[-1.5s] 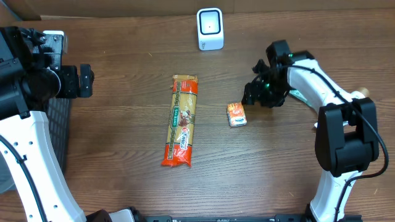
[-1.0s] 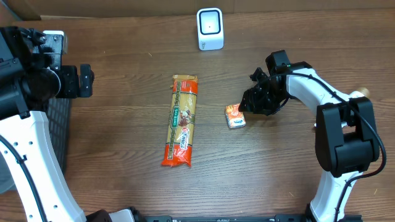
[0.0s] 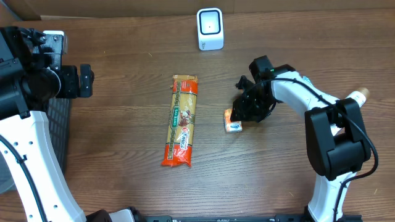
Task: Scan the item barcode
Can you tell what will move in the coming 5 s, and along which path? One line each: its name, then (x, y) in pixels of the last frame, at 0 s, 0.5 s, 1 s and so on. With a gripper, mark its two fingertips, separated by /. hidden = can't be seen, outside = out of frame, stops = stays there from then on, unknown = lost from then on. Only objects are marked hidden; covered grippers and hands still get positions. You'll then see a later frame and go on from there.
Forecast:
small orange packet: (233, 120) (230, 113) (228, 105) (232, 88) (231, 72) hidden hidden hidden hidden hidden hidden
right gripper: (231, 120)/(237, 120) (229, 112)/(234, 113) (227, 105)/(231, 107) (233, 88)/(235, 90) (231, 72)/(234, 74) (222, 39)/(226, 41) (214, 14)/(217, 16) (207, 12)/(211, 14) (206, 18)/(210, 19) stops

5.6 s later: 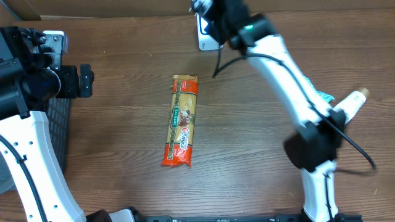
small orange packet: hidden (269, 51) (299, 104) (307, 122) (307, 122) (307, 122) (307, 122) (307, 122) hidden (307, 122) (307, 122)
spaghetti pack with red ends: (181, 121) (181, 121) (181, 121) (181, 121) (181, 121) (181, 121) (179, 121) (187, 122) (231, 118) (250, 114) (240, 121)
right gripper: (215, 17)/(219, 18) (270, 58)/(274, 60) (300, 100)/(304, 103) (304, 110)/(317, 118) (241, 77)/(254, 82) (184, 113)/(199, 116) (180, 122)/(191, 123) (187, 126)/(195, 126) (226, 122)/(235, 121) (243, 120)/(252, 118) (224, 126)/(238, 123)

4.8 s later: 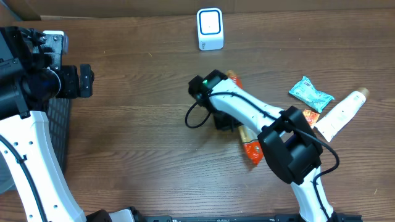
spaghetti pack with red ends: (244, 118) (233, 124) (229, 126) (229, 126) (229, 126) (229, 126) (234, 123) (235, 112) (236, 102) (236, 91) (242, 92)
right gripper: (235, 125)/(246, 121) (208, 127)/(225, 125) (218, 111)/(239, 110) (232, 116)/(254, 115) (225, 121)/(247, 119) (200, 131)/(221, 126) (218, 158)/(241, 154) (207, 134)/(226, 133) (196, 109)/(211, 112) (185, 84)/(196, 91) (181, 108)/(199, 109)

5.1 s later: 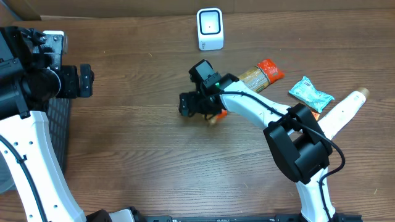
spaghetti pack with red ends: (243, 92) (246, 94) (246, 94) (246, 94) (242, 91) (237, 91) (242, 107) (235, 124) (235, 127) (232, 129) (227, 134)
right gripper: (181, 112)/(200, 112) (198, 112)/(225, 112) (250, 70)/(275, 84) (246, 81)/(263, 91) (243, 84)/(254, 93) (241, 88)/(250, 95) (245, 102)/(252, 104) (233, 116)/(243, 119) (232, 115)/(249, 112) (229, 117)/(241, 114) (226, 122)/(233, 121)

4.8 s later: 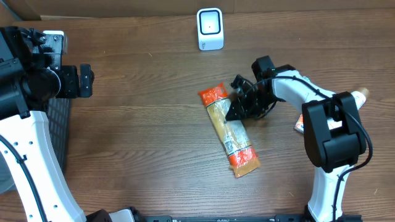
spaghetti pack with red ends: (229, 130) (225, 139) (228, 120) (231, 99) (226, 61) (216, 7) (214, 9) (205, 9) (197, 15) (200, 17) (221, 40)
right gripper: (226, 119)/(235, 118) (224, 128)/(230, 126) (228, 105)/(233, 107) (232, 84)/(236, 87) (227, 52)/(230, 55) (215, 7)/(218, 11) (209, 7)/(211, 12) (200, 9)/(202, 14) (192, 15)/(194, 19) (195, 16)/(197, 20) (215, 34)/(218, 38)

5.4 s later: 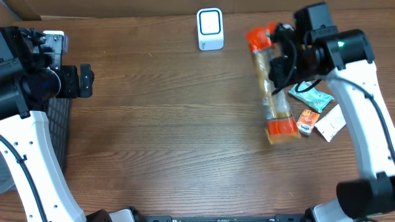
spaghetti pack with red ends: (273, 84) (290, 107) (293, 112) stops
right gripper: (270, 75)/(274, 79) (287, 91)/(293, 94) (288, 78)/(300, 83) (289, 79)/(300, 84) (291, 87)/(298, 90) (293, 95)/(297, 97) (292, 98)/(295, 100) (291, 99)/(294, 101) (290, 98)/(293, 100) (288, 94)/(290, 96) (286, 91)/(288, 94)

